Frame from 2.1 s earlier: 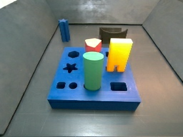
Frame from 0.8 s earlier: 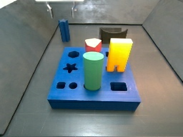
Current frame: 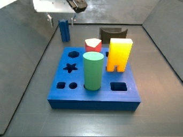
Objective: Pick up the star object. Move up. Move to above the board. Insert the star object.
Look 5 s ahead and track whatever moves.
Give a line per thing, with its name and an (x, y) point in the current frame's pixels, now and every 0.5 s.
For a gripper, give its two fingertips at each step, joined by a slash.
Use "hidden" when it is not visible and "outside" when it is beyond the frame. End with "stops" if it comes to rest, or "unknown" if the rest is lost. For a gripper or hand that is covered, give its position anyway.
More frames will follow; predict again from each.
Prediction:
blue star peg: (64, 30) (64, 30) (63, 31) (63, 30) (62, 25) (58, 16) (52, 7) (49, 0) hidden hidden hidden
gripper: (72, 27)/(55, 27) (72, 30)/(54, 30) (67, 30)/(59, 30) (67, 31)/(59, 31) (67, 26)/(59, 26) (62, 16)/(53, 16) (56, 3)/(46, 2) outside outside stops

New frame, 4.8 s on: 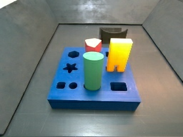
blue star peg: hidden hidden hidden hidden hidden hidden hidden hidden hidden (71, 13) (71, 31)
gripper: outside outside outside outside outside outside outside outside outside (81, 12)/(65, 12) (79, 34)/(65, 36)

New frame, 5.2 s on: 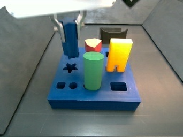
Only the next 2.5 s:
blue star peg: (70, 38) (70, 45) (69, 51) (69, 54) (69, 55) (69, 56)
gripper: (79, 39)/(65, 42) (79, 49)/(66, 51) (78, 52)/(65, 55) (77, 53)/(65, 57) stops

